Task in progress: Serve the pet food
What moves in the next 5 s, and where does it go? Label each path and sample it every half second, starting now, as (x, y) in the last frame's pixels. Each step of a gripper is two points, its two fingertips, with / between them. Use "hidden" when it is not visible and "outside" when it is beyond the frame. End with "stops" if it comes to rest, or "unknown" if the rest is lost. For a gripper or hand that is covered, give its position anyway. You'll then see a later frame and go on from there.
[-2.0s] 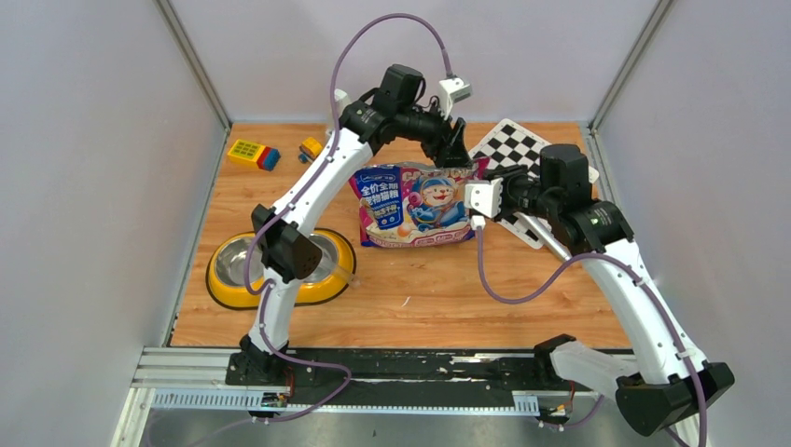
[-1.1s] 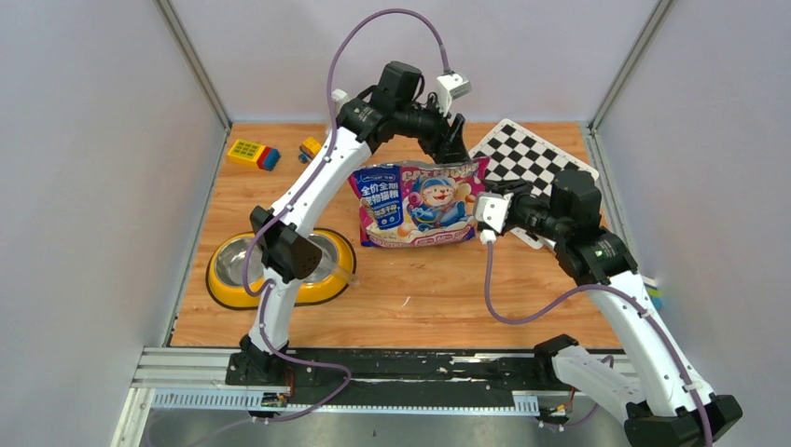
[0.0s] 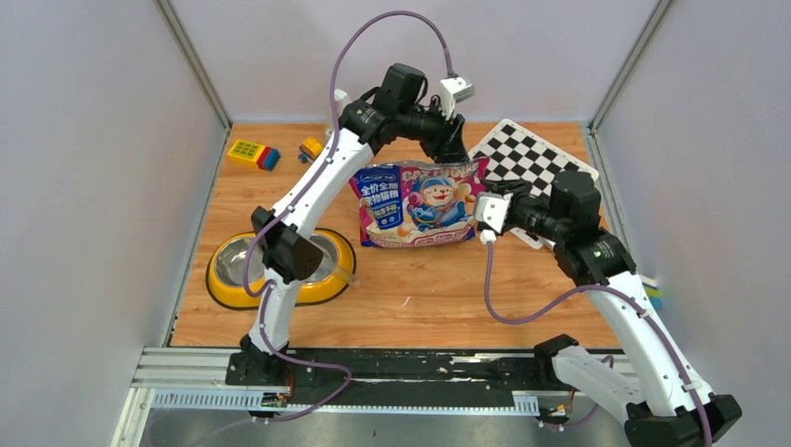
robot's left gripper: (462, 150)/(469, 160) (467, 157)/(469, 160) (469, 165)/(469, 165) (469, 167)/(469, 167) (469, 166)/(469, 166) (469, 164)/(469, 164) (468, 163)/(468, 163) (466, 164)/(466, 164) (464, 162)/(464, 162) (462, 159)/(463, 161) (458, 149)/(465, 158)
robot's right gripper: (475, 193)/(478, 182) (473, 193)/(475, 182) (472, 185)/(473, 174) (466, 184)/(466, 173) (460, 186)/(460, 175) (460, 175)/(460, 171) (460, 170)/(460, 169) (460, 173)/(460, 172) (460, 176)/(460, 175) (460, 178)/(460, 177) (462, 186)/(463, 179)

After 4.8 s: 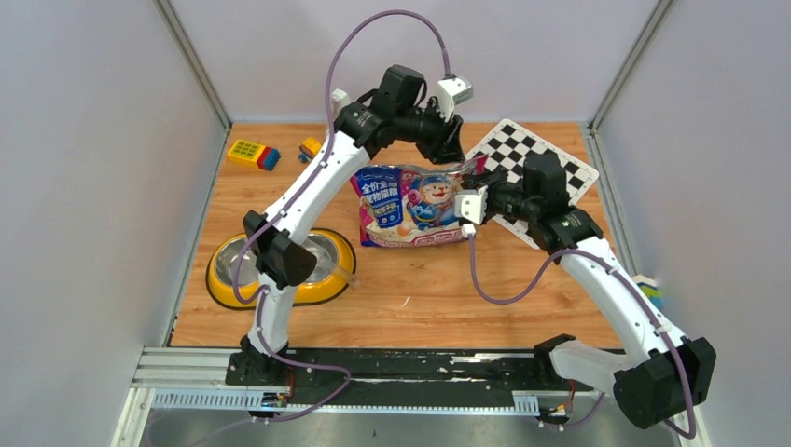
robot's left gripper: (458, 151)/(465, 159) (458, 151)/(465, 160) (460, 153)/(466, 161) (462, 157)/(468, 165) (463, 158)/(468, 165) (463, 159)/(467, 164) (466, 162)/(467, 164) (469, 165)/(469, 165) stops
robot's right gripper: (460, 183)/(461, 178) (474, 166)/(480, 154) (488, 144)/(512, 127) (488, 144)/(513, 128) (489, 146)/(513, 129) (489, 146)/(513, 130) (477, 176)/(491, 155) (473, 207)/(478, 186) (465, 203)/(470, 181) (464, 191)/(469, 170) (464, 189)/(469, 169)

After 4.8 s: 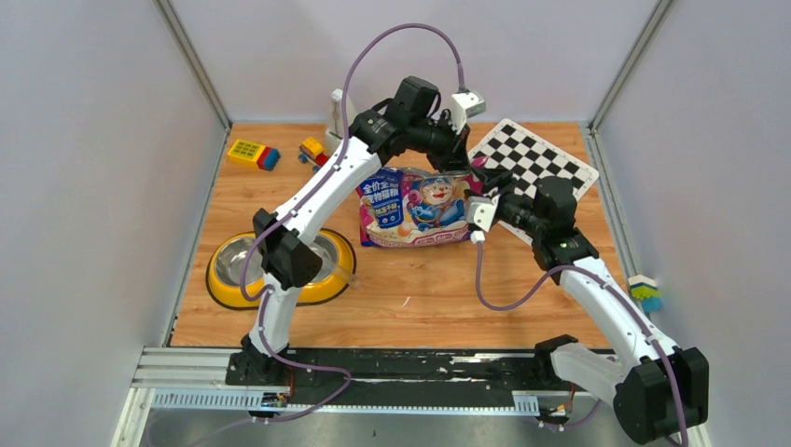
robot's left gripper: (471, 170)/(471, 170) (471, 169)/(471, 169) (469, 168)/(469, 168) (468, 168)/(468, 168) (469, 169)/(469, 169) (469, 169)/(469, 169) (466, 166)/(470, 171) (461, 160)/(468, 168) (464, 163)/(465, 164) (463, 162)/(464, 163) (458, 159)/(462, 163)

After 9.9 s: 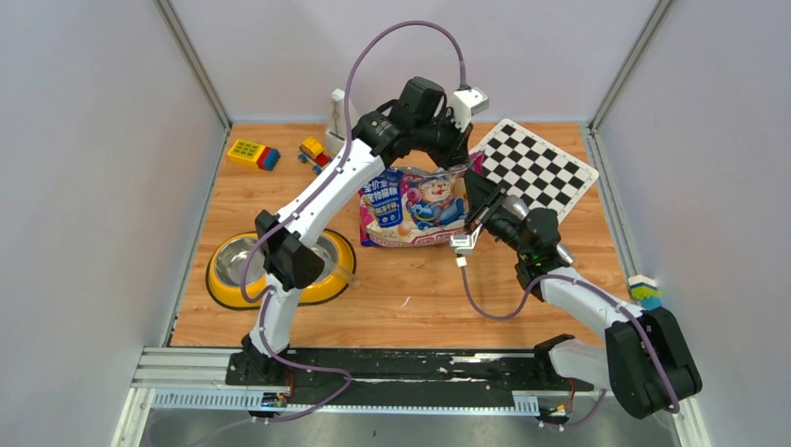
robot's left gripper: (467, 160)/(467, 160) (467, 160)/(467, 160) (467, 160)/(467, 160) (466, 155)/(466, 155) (446, 138)/(467, 159) (355, 99)/(386, 126) (334, 126)/(363, 153) (340, 137)/(366, 166) (359, 119)/(382, 150) (390, 136)/(407, 165) (394, 141)/(411, 171)
robot's right gripper: (463, 174)/(464, 171) (461, 172)/(461, 169) (462, 171)/(462, 170) (464, 181)/(464, 180) (460, 185)/(461, 180) (434, 216)/(436, 191) (425, 212)/(430, 179) (422, 186)/(432, 154) (430, 208)/(437, 175) stops

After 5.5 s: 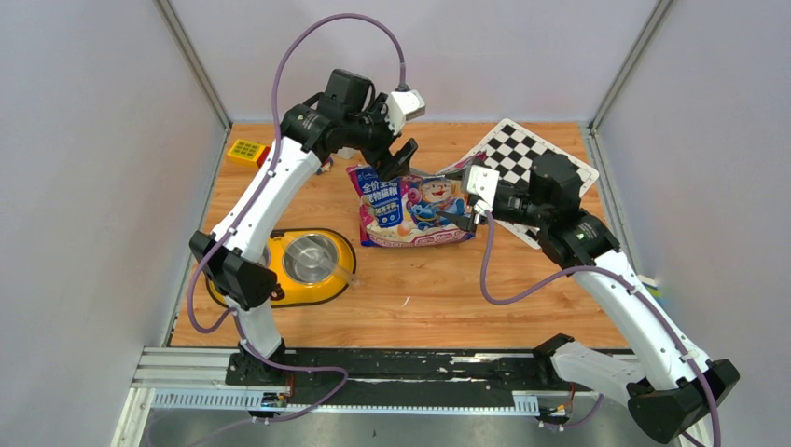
robot's left gripper: (392, 143)/(409, 172) (391, 144)/(407, 173) (393, 130)/(411, 161) (397, 137)/(413, 166) (399, 139)/(415, 168) (402, 140)/(417, 169) (398, 142)/(413, 170) (398, 148)/(410, 169) (404, 156)/(409, 167) stops
robot's right gripper: (435, 211)/(443, 178) (435, 211)/(443, 178) (436, 211)/(444, 178) (436, 211)/(444, 178) (436, 212)/(444, 178) (437, 212)/(444, 178) (437, 213)/(444, 180) (434, 215)/(439, 183) (416, 207)/(418, 183) (411, 196)/(413, 176) (409, 183)/(410, 179)

